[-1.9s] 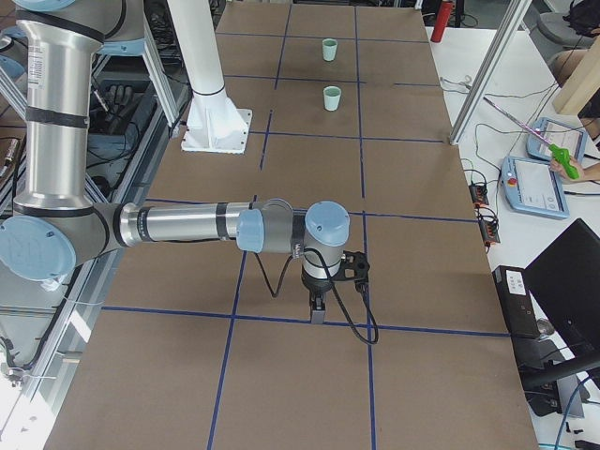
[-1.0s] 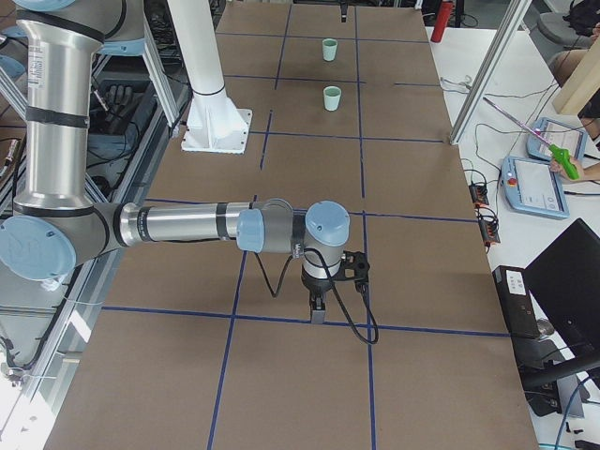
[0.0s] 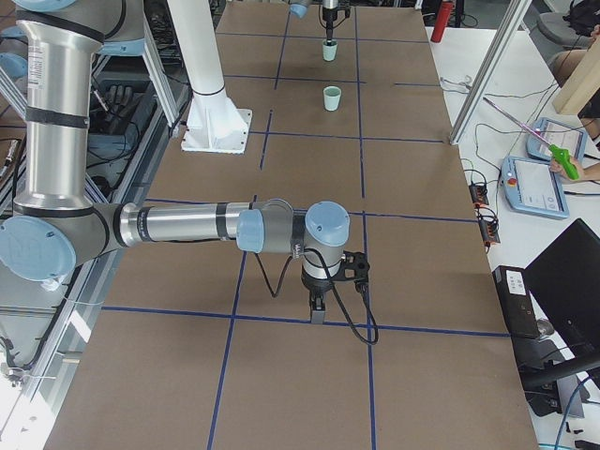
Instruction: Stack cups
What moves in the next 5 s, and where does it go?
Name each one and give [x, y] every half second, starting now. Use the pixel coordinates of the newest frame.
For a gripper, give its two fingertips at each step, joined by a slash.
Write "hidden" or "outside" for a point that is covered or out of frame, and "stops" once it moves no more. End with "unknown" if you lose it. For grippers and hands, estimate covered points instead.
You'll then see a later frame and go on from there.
pale green cup: [329, 50] [329, 50] [333, 46] [338, 42] [342, 42] [340, 61] [338, 75] [336, 82] [334, 88] [332, 93] [332, 95]
right gripper: [329, 45]/[329, 40] [329, 45]/[329, 42] [333, 41]/[333, 38] [338, 36]/[338, 33] [341, 35]/[341, 33] [339, 55]/[339, 52] [337, 69]/[337, 66] [336, 74]/[335, 71] [337, 75]/[334, 69] [337, 75]/[332, 68] [340, 60]/[335, 53]

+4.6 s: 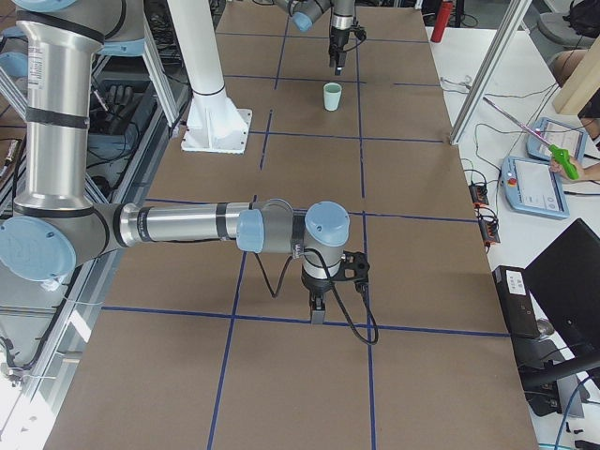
right gripper: [337, 75]/[332, 67] [340, 54]/[336, 48] [343, 34]/[340, 28] [346, 13]/[344, 8] outside outside outside outside outside outside outside

